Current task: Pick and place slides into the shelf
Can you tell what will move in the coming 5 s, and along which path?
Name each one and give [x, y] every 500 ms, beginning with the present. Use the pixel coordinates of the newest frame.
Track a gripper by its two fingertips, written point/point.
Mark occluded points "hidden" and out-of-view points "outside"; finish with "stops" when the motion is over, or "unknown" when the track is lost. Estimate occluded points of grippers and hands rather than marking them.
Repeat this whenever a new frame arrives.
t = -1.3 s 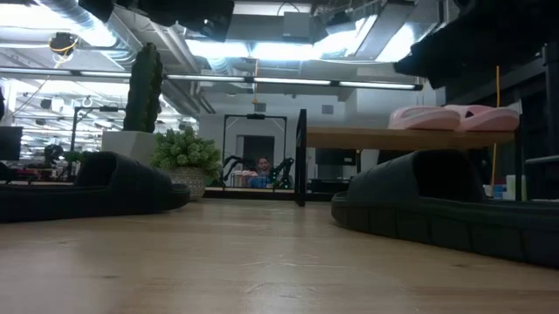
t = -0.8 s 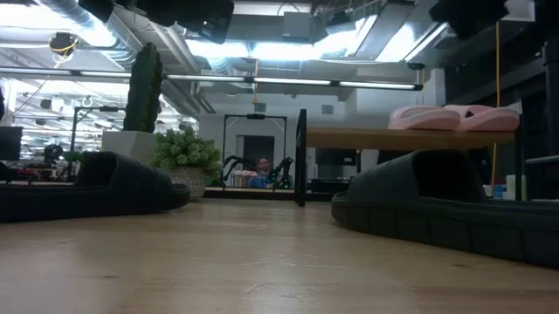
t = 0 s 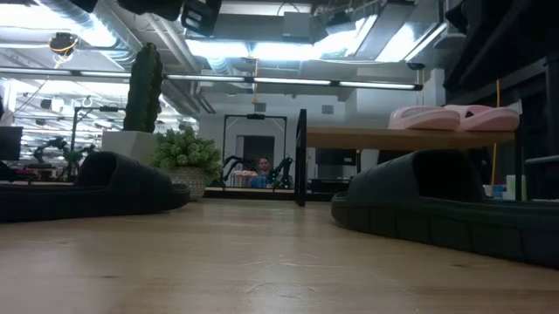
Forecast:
black slide sandal: [93, 190] [93, 190] [93, 190] [93, 190] [93, 190] [93, 190] [93, 190] [93, 190] [93, 190] [95, 185] [100, 177]
robot's left gripper: outside [159, 79]/[159, 79] [90, 127]/[90, 127] [83, 136]/[83, 136] [85, 135]/[85, 135] [91, 134]/[81, 136] [87, 149]/[65, 157] [100, 146]/[82, 154] [103, 155]/[87, 163] [100, 162]/[85, 170] [102, 162]/[100, 163]
robot's right gripper: [474, 91]/[455, 93] [467, 83]/[450, 87] [405, 69]/[397, 76] [384, 80]/[381, 87] [366, 64]/[363, 74] [355, 40]/[351, 52] stops

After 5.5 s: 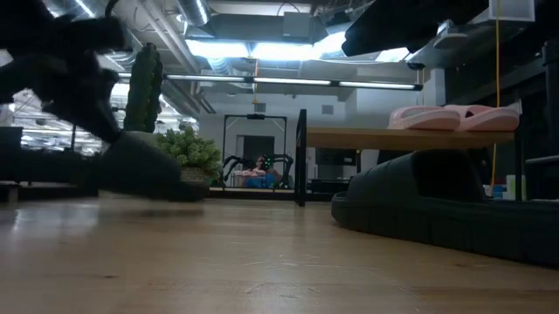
black slide sandal: [105, 169] [140, 113] [170, 87] [191, 84] [191, 83] [194, 81] [203, 79] [212, 75] [216, 72] [217, 68] [225, 56]
robot's left gripper: [122, 146]/[121, 147] [164, 92]/[164, 92] [190, 68]/[190, 68] [193, 73]/[193, 73] [194, 72]/[194, 72] [194, 71]/[194, 71] [192, 66]/[192, 66] [191, 63]/[191, 63] [191, 62]/[191, 62] [190, 61]/[190, 61] [193, 43]/[194, 43]
robot's right gripper: [355, 41]/[350, 52] outside outside outside [200, 13]/[216, 17] [205, 41]/[219, 38] [218, 52]/[231, 45] [225, 53]/[238, 44] [229, 50]/[234, 46] [231, 50]/[232, 50] [235, 45]/[236, 45]

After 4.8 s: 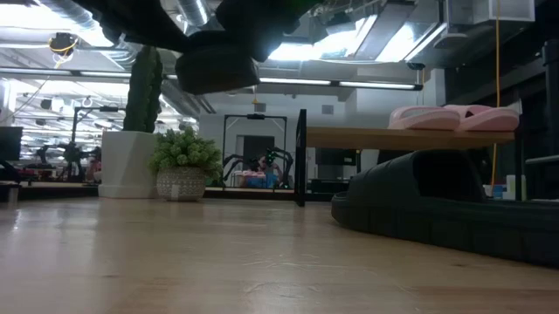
black slide sandal: [218, 64] [236, 44] [269, 21] [319, 22] [334, 50] [342, 74] [359, 92] [361, 103] [363, 109] [366, 114] [367, 115]
robot's left gripper: [193, 45]/[193, 45] [198, 33]/[199, 31] [193, 8]/[194, 5] [198, 17]/[198, 17] [216, 45]/[216, 45] [215, 77]/[215, 77] [216, 82]/[216, 82] [221, 74]/[221, 74] [223, 79]/[223, 79] stops
robot's right gripper: [233, 50]/[234, 49] [244, 25]/[245, 24] outside outside [332, 40]/[332, 39] [337, 70]/[337, 70] [359, 77]/[360, 77] [360, 92]/[360, 92] [363, 100]/[363, 100] [362, 107]/[362, 107] [361, 110]/[363, 107]

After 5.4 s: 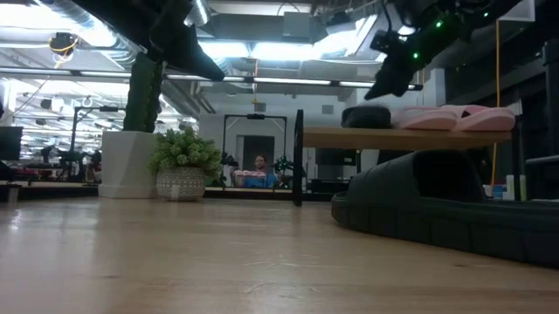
robot's right gripper: [363, 98]/[366, 95] [361, 81]/[363, 79] [350, 82]/[350, 82] [342, 93]/[342, 93] [343, 112]/[343, 112] [355, 114]/[355, 114] [345, 106]/[345, 106] [344, 115]/[344, 115] [344, 112]/[344, 112] [331, 89]/[331, 89] [348, 66]/[348, 66]

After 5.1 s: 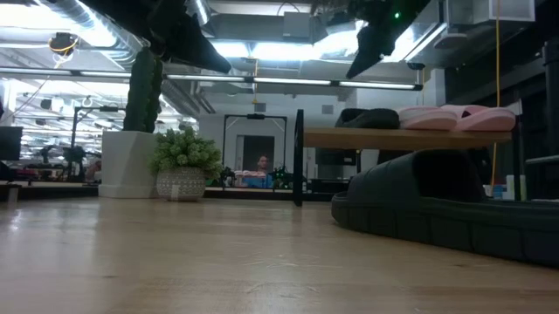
robot's left gripper: [229, 70]/[229, 70] [229, 67]/[229, 67] [231, 55]/[231, 55] [242, 2]/[242, 2] outside outside [306, 25]/[306, 25] outside [390, 37]/[401, 32] [405, 66]/[434, 57] [415, 104]/[446, 103]
robot's right gripper: [347, 76]/[347, 76] [356, 57]/[356, 57] [384, 38]/[384, 38] [440, 29]/[440, 29] [443, 2]/[443, 2] [438, 22]/[438, 22] outside [438, 2]/[438, 3] outside outside outside

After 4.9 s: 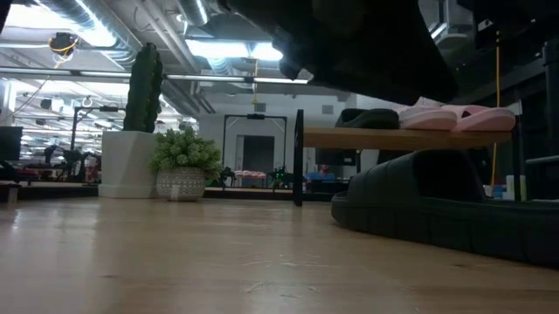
black slide sandal: [448, 208] [448, 208] [448, 208] [450, 209] [452, 210] [451, 208] [426, 195] [414, 120] [398, 66] [378, 51] [362, 39]
robot's left gripper: [417, 101]/[449, 99] [416, 131]/[446, 135] [408, 156]/[434, 166] [390, 168]/[410, 184] [360, 160]/[376, 179] [365, 162]/[374, 173] [365, 156]/[366, 157] [378, 81]/[378, 81] [372, 35]/[372, 35] [348, 27]/[348, 27] [340, 24]/[340, 24]
robot's right gripper: outside outside [468, 3]/[466, 4] [468, 9]/[466, 10] [468, 14]/[467, 15] [468, 18]/[467, 19] [468, 11]/[466, 12] outside outside outside/[490, 1] outside

